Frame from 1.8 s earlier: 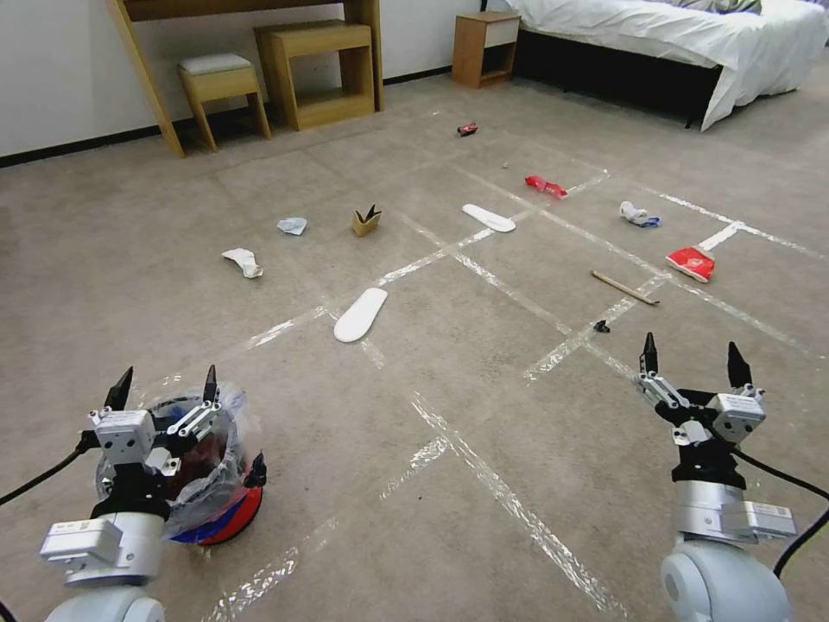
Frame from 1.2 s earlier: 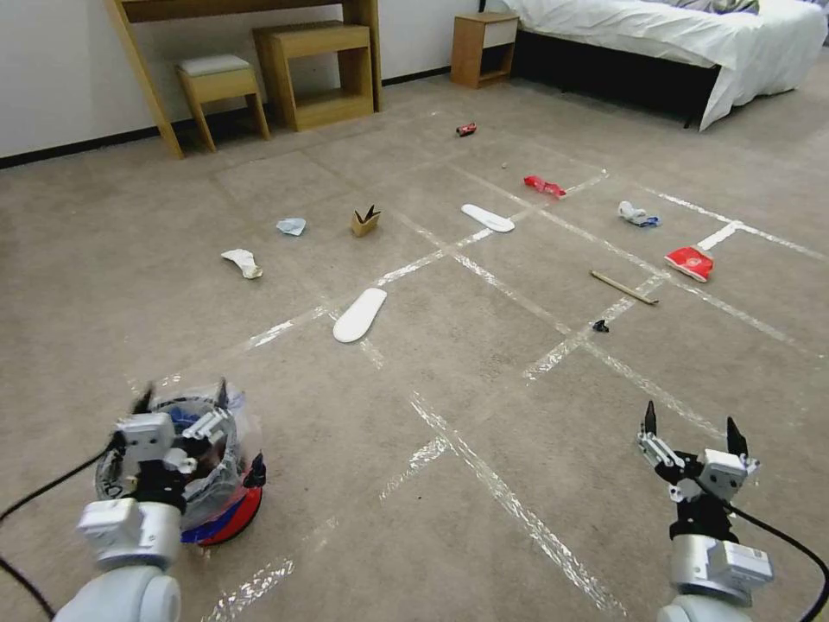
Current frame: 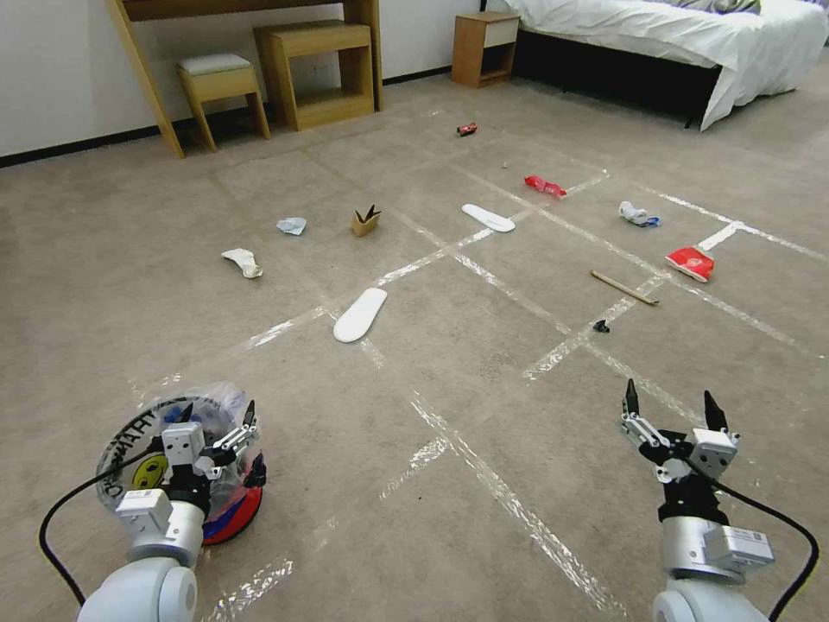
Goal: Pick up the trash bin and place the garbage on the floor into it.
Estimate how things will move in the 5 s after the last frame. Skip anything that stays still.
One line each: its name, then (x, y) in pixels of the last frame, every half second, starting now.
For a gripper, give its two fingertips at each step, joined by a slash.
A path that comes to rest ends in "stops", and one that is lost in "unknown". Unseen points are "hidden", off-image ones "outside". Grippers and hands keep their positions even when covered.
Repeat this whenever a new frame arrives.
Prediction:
trash bin with plastic liner: (181, 465) (181, 465) (181, 465) (181, 465) (181, 465) (180, 467) (176, 473) (172, 481) stops
robot's left gripper: (192, 411)/(254, 406) (188, 411)/(251, 406) (185, 411)/(249, 406) (186, 412)/(249, 407) (184, 411)/(247, 406) (183, 411)/(247, 406) (181, 412)/(245, 407) (158, 423)/(222, 415) (109, 448)/(174, 436) (82, 463)/(146, 448) (86, 462)/(149, 446)

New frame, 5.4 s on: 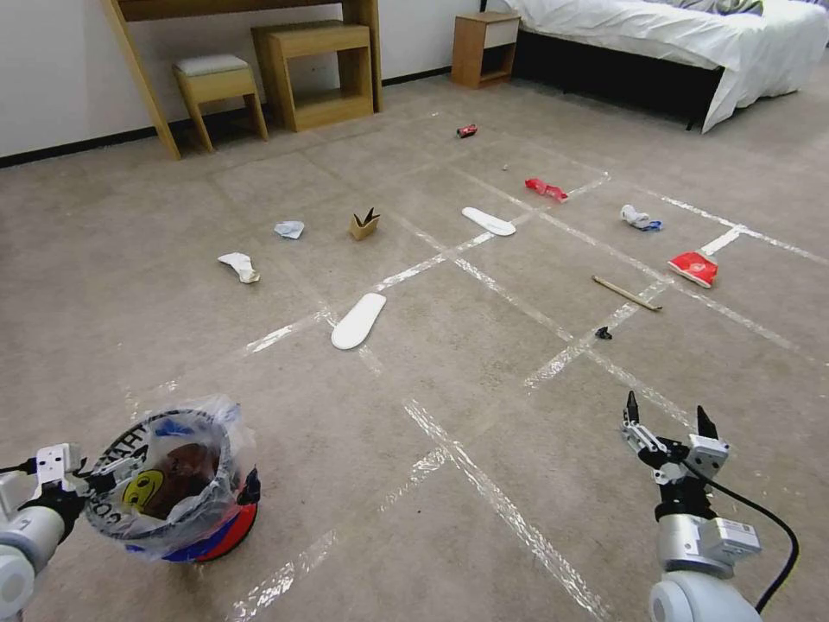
robot's left gripper: (85, 465)/(148, 450) (87, 477)/(149, 460) (77, 491)/(143, 472) (82, 496)/(148, 476) (80, 498)/(145, 476) (74, 507)/(137, 484) (75, 514)/(137, 490) (86, 517)/(138, 496) (106, 508)/(127, 500) (117, 507)/(120, 506) (122, 505)/(125, 504)

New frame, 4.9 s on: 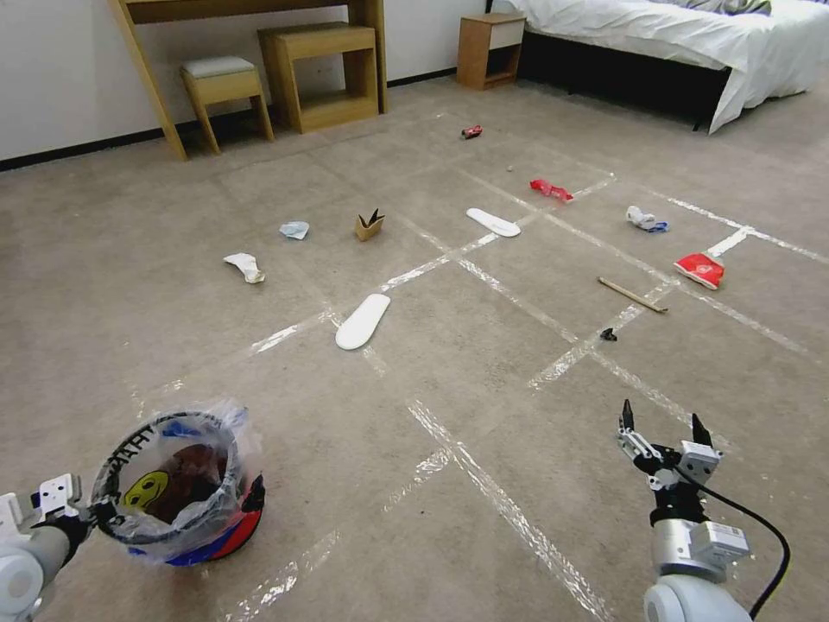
white slipper: (363, 321) (359, 321) (359, 321) (359, 321) (359, 321) (358, 325) (356, 330) (355, 343) (351, 359) (350, 375) (350, 391)
robot's left gripper: (121, 507)/(123, 506) (131, 489)/(131, 489) (117, 468)/(118, 468) (106, 467)/(107, 466) (111, 471)/(112, 471) (110, 475)/(111, 474) (109, 475)/(110, 475) (106, 476)/(107, 476) (106, 477)/(107, 476) (105, 479)/(106, 479) (101, 481)/(102, 480)
robot's right gripper: (696, 418)/(628, 402) (700, 417)/(632, 402) (700, 417)/(633, 401) (708, 410)/(640, 395) stops

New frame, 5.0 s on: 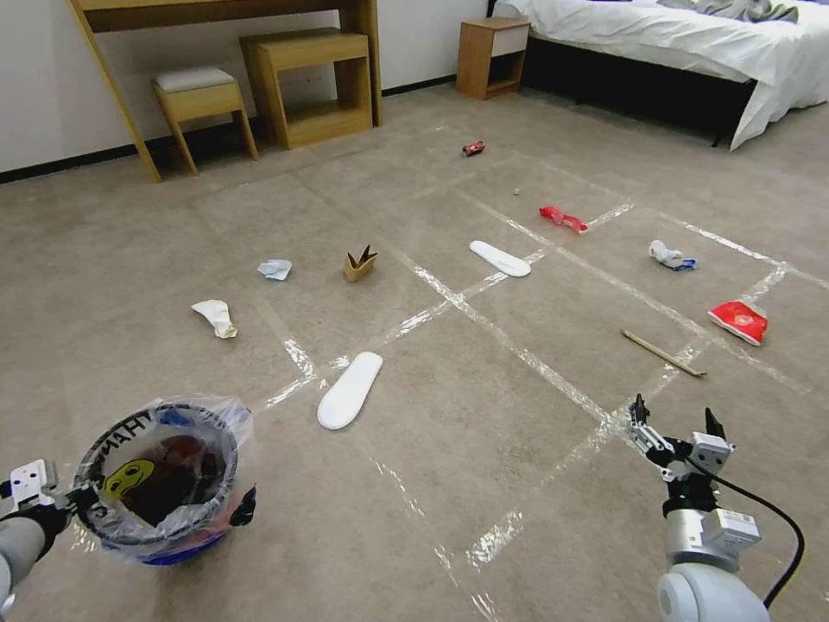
trash bin with plastic liner: (163, 481) (164, 482) (164, 482) (164, 481) (164, 481) (163, 483) (161, 488) (159, 492) (155, 496) (149, 499) (145, 501)
white slipper: (350, 391) (346, 414) (342, 440) (337, 472) (331, 504) (329, 517) stops
robot's left gripper: (101, 481)/(102, 480) (101, 482)/(102, 481) (100, 481)/(101, 481) (100, 482)/(101, 481) (99, 482)/(100, 482) (101, 486)/(102, 486) (100, 489)/(101, 488) (97, 497)/(98, 497) (87, 515)/(88, 514) (81, 526)/(82, 525) (79, 528)/(80, 528)
robot's right gripper: (709, 412)/(641, 397) (709, 412)/(640, 397) (709, 411)/(640, 397) (706, 411)/(638, 397) (703, 412)/(636, 397) (702, 407)/(635, 392) (674, 412)/(614, 397) (545, 457)/(505, 435) (446, 500)/(408, 481) (411, 526)/(372, 508) (388, 539)/(348, 526)

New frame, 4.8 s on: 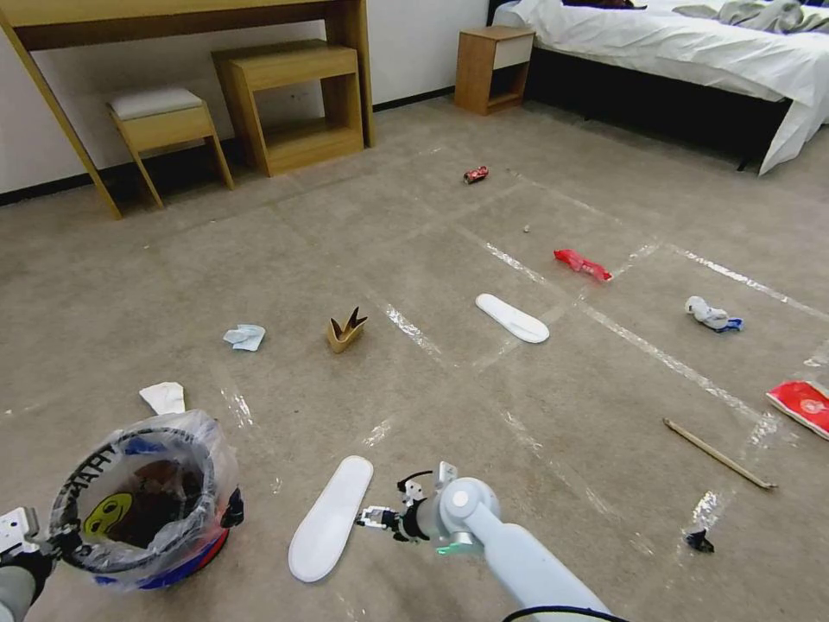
robot's right gripper: (395, 535)/(356, 520) (382, 537)/(343, 525) (373, 527)/(334, 514) (363, 529)/(324, 515) (357, 530)/(318, 517) (351, 526)/(312, 515) (350, 525)/(311, 514) (355, 518)/(317, 506) (355, 503)/(318, 491) (360, 501)/(322, 490) (356, 495)/(334, 490)

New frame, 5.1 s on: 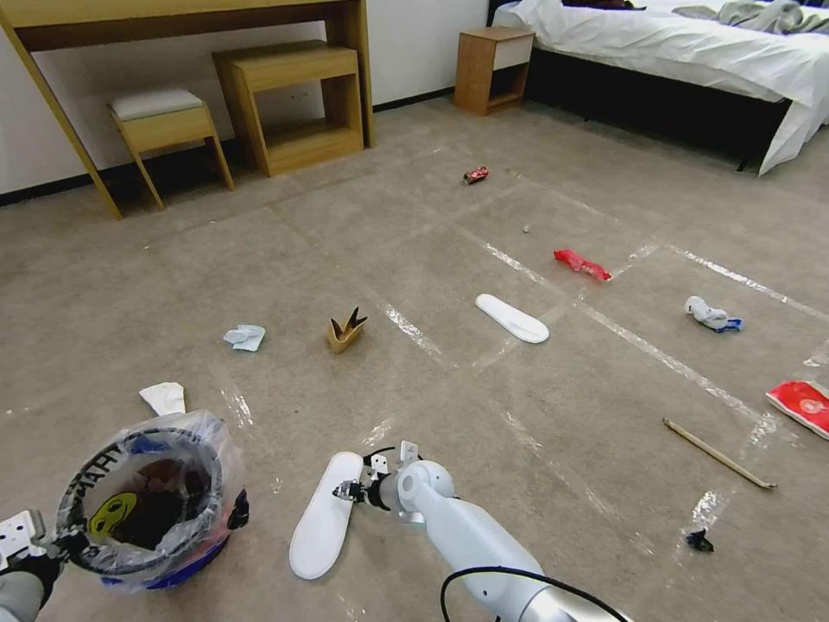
trash bin with plastic liner: (152, 502) (153, 501) (155, 500) (155, 500) (156, 499) (154, 496) (156, 486) (161, 473) (168, 466) (178, 468) (184, 469)
white slipper: (325, 516) (323, 517) (321, 518) (317, 522) (337, 509) (356, 476) (361, 440) (365, 407) (341, 371) (274, 329) (233, 305)
robot's left gripper: (88, 530)/(89, 529) (91, 529)/(92, 529) (91, 529)/(92, 528) (91, 529)/(92, 528) (90, 527)/(91, 526) (91, 516)/(92, 515) (81, 492)/(81, 492) (83, 477)/(84, 477) (105, 470)/(106, 469) (117, 472)/(118, 472) (121, 473)/(121, 472)
robot's right gripper: (355, 494)/(336, 490) (351, 493)/(345, 492) (347, 492)/(347, 492) (333, 497)/(333, 497) (358, 484)/(358, 484) (374, 454)/(374, 454) (382, 417)/(382, 417) (388, 404)/(387, 404) (378, 340)/(377, 340) (319, 291)/(319, 291) (215, 309)/(215, 309)

